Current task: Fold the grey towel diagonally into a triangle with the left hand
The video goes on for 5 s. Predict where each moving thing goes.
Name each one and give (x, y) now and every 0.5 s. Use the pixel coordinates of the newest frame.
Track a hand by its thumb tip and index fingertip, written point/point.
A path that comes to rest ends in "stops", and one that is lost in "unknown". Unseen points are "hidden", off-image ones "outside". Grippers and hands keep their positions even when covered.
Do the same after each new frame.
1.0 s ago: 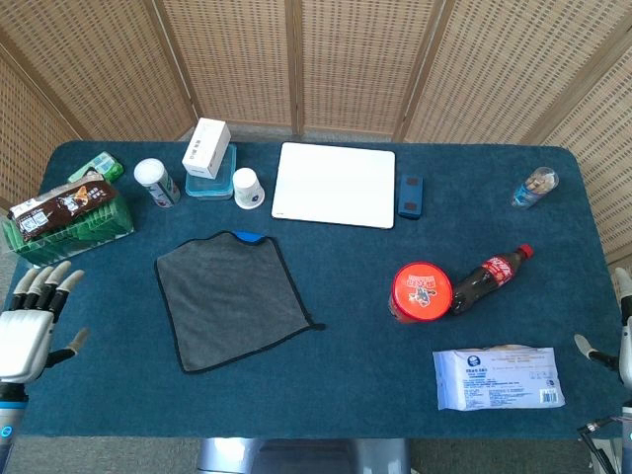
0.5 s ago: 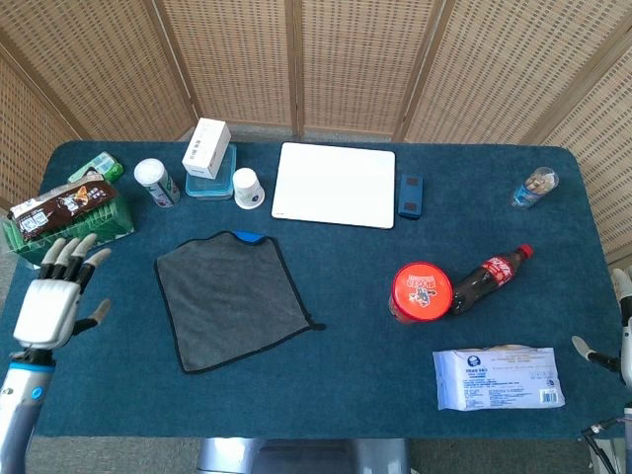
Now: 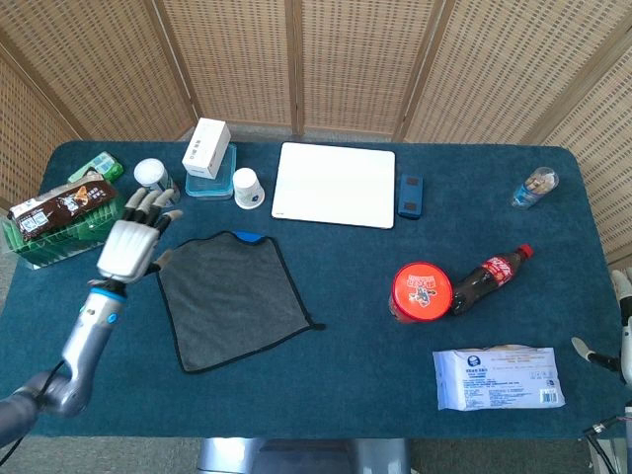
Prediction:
left robot hand: (170, 252)/(181, 212) (212, 246)/(229, 208) (231, 249)/(252, 213) (244, 251)/(266, 216) (251, 249)/(269, 220) (258, 245)/(269, 227) (257, 241)/(266, 229) (250, 240)/(259, 229) (239, 246)/(246, 234) (232, 263)/(241, 249) (226, 287)/(237, 274)
right robot hand: (574, 339)/(614, 272) (574, 340)/(613, 274) (574, 340)/(613, 274) (573, 341)/(613, 275) (572, 342)/(612, 276) (570, 343)/(608, 277) (567, 344)/(605, 278) (565, 345)/(602, 278) (563, 345)/(598, 278) (561, 345)/(595, 278) (559, 346)/(592, 278)

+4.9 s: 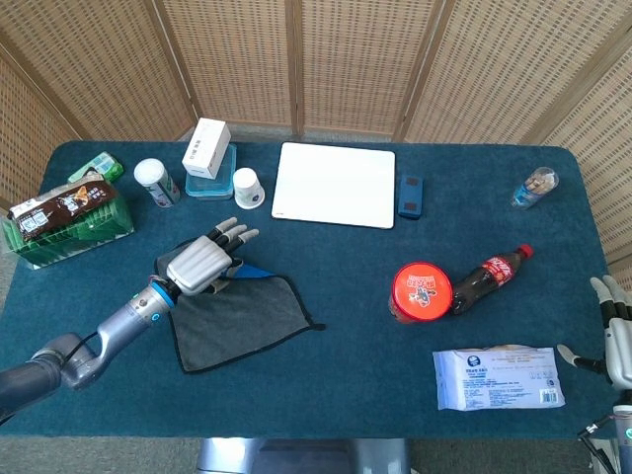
grey and blue towel: (225, 306) (223, 311) (222, 315) (221, 318) (220, 320) stops
left robot hand: (228, 282)/(239, 269) (218, 307)/(228, 293) (210, 329)/(222, 315) (204, 344)/(216, 331) (197, 353)/(209, 341) (188, 361)/(200, 347) (184, 365)/(199, 350) (181, 365)/(212, 339) (175, 367)/(214, 331) (157, 354)/(191, 309) (135, 333)/(158, 280)
right robot hand: (559, 346)/(592, 278) (559, 346)/(592, 278) (558, 346)/(591, 279) (558, 346)/(591, 279) (557, 347)/(590, 279) (557, 347)/(590, 279) (555, 347)/(586, 280) (553, 348)/(584, 280) (551, 349)/(580, 282) (548, 349)/(577, 282) (547, 349)/(575, 280)

